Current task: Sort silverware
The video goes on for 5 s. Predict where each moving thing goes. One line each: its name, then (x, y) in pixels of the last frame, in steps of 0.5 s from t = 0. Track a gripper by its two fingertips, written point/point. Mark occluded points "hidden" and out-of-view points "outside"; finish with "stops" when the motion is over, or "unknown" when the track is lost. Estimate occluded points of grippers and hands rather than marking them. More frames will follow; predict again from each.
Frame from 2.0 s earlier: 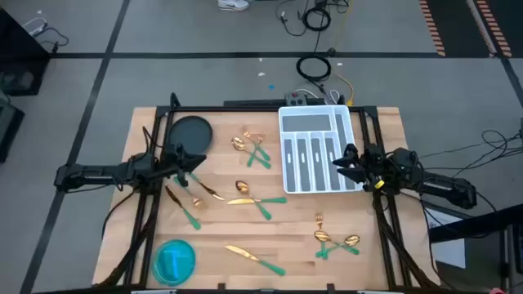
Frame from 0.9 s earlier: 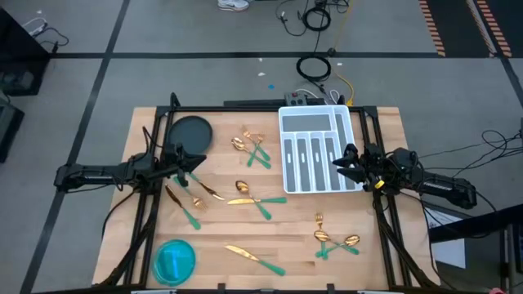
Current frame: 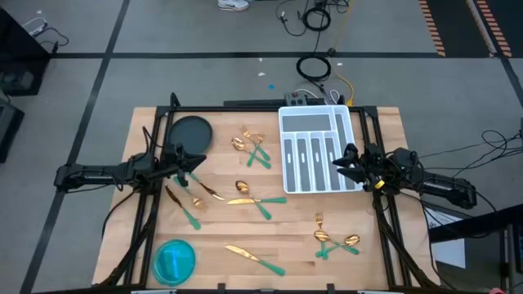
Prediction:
robot's left gripper: (207, 158)/(207, 158) (207, 158)/(207, 158) (205, 153)/(205, 153) (188, 135)/(188, 135) (194, 140)/(193, 141) (219, 142)/(218, 147) (228, 148)/(228, 152) (227, 148)/(228, 152) (227, 150)/(228, 154) (229, 150)/(230, 154) (233, 152)/(234, 156)
robot's right gripper: (338, 169)/(334, 162) (338, 166)/(334, 159) (338, 151)/(335, 147) (362, 133)/(359, 126) (333, 160)/(334, 152) (311, 184)/(314, 171) (331, 221)/(334, 208) (332, 241)/(336, 229) (330, 243)/(334, 230) (332, 236)/(333, 232) (332, 235)/(332, 235)

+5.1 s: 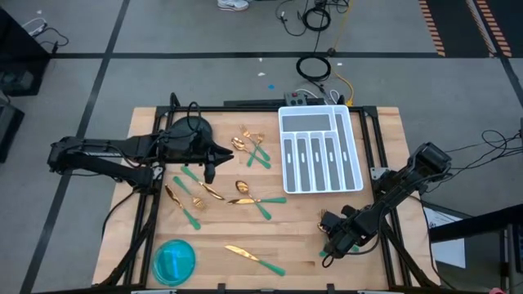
gold spoon with green handle: (337, 238) (336, 236) (332, 226) (328, 216) (324, 207) (340, 183) (356, 159) (363, 149) (388, 158) (390, 147) (366, 154)
robot's left gripper: (233, 152)/(234, 157) (233, 152)/(234, 157) (233, 152)/(234, 157) (233, 152)/(234, 156) (233, 152)/(234, 156) (234, 151)/(235, 155) (236, 149)/(237, 153) (242, 146)/(243, 150) (248, 140)/(249, 144) (255, 139)/(256, 142) (273, 131)/(273, 133)
robot's right gripper: (332, 236)/(332, 236) (330, 233)/(330, 233) (324, 221)/(324, 221) (318, 210)/(318, 210) (314, 200)/(314, 200) (335, 164)/(335, 164) (354, 151)/(354, 151) (364, 142)/(364, 142) (409, 159)/(409, 159) (384, 153)/(384, 153) (361, 149)/(361, 149)

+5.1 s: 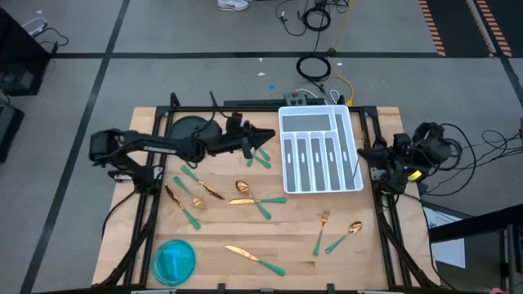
gold spoon with green handle: (360, 157) (348, 150) (332, 144) (307, 156) (303, 148) (302, 141) (306, 147) (334, 145) (342, 141) (333, 135) (295, 149)
robot's left gripper: (276, 133)/(276, 135) (270, 133)/(269, 135) (256, 123)/(255, 125) (243, 122)/(241, 125) (241, 119)/(239, 122) (244, 111)/(245, 113) (242, 117)/(244, 119) (241, 119)/(243, 121) (239, 125)/(241, 127) (239, 129)/(242, 131) (240, 131)/(242, 133)
robot's right gripper: (359, 151)/(359, 151) (348, 146)/(348, 146) (318, 143)/(318, 143) (330, 152)/(330, 152) (309, 139)/(309, 139) (300, 127)/(300, 127) (297, 139)/(297, 139) (342, 133)/(342, 133) (349, 138)/(349, 138) (331, 129)/(331, 129) (275, 145)/(275, 145)

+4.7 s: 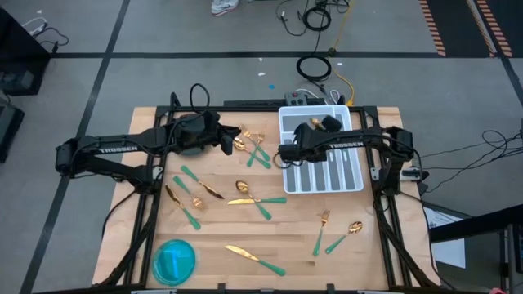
gold spoon with green handle: (328, 133) (273, 159) (292, 153) (295, 153) (298, 154) (306, 155) (318, 151) (330, 153) (333, 159) stops
robot's right gripper: (321, 130)/(321, 130) (270, 158)/(270, 158) (289, 146)/(289, 146) (293, 146)/(293, 146) (298, 148)/(298, 148) (304, 149)/(304, 149) (307, 143)/(307, 143) (328, 145)/(328, 145) (331, 152)/(331, 152) (332, 154)/(334, 153) (324, 145)/(328, 145)

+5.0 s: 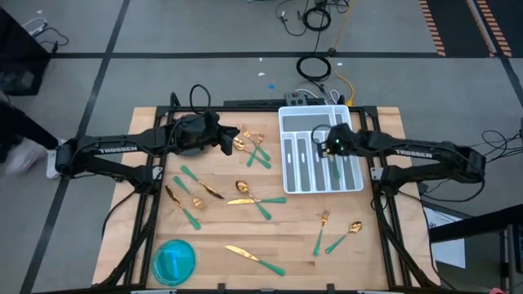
robot's left gripper: (238, 128)/(240, 131) (243, 137)/(245, 140) (249, 146)/(249, 150) (248, 144)/(247, 148) (251, 146)/(250, 150) (249, 147)/(248, 150) (248, 151)/(247, 155) (251, 147)/(250, 151) (252, 146)/(250, 150) (255, 144)/(254, 147) (250, 140)/(249, 144)
robot's right gripper: (324, 145)/(328, 145) (322, 112)/(325, 110) (328, 119)/(332, 116) (328, 119)/(331, 116) (327, 122)/(330, 119) (327, 123)/(330, 120) (327, 123)/(330, 120) (327, 124)/(330, 120) (327, 123)/(330, 120) (327, 123)/(330, 120) (322, 124)/(325, 121)

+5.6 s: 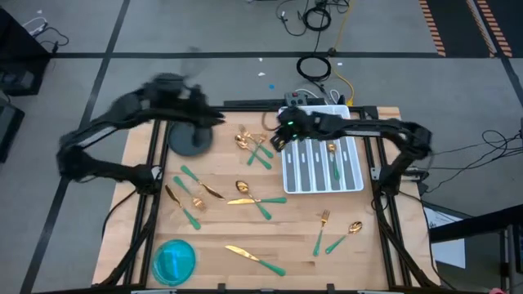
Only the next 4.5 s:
gold spoon with green handle: (252, 152) (252, 152) (252, 152) (253, 151) (254, 147) (282, 134) (317, 139) (330, 153) (331, 158) (332, 159)
robot's left gripper: (223, 116)/(223, 121) (192, 104)/(194, 109) (193, 108)/(194, 113) (193, 108)/(194, 113) (193, 108)/(194, 113) (192, 110)/(194, 115) (192, 109)/(193, 114) (195, 105)/(196, 110) stops
robot's right gripper: (274, 133)/(277, 130) (242, 142)/(245, 139) (248, 150)/(251, 147) (251, 149)/(252, 147) (251, 149)/(251, 149) (272, 123)/(272, 123) (323, 131)/(323, 131) (331, 143)/(331, 143) (326, 133)/(327, 133) (275, 125)/(277, 122)

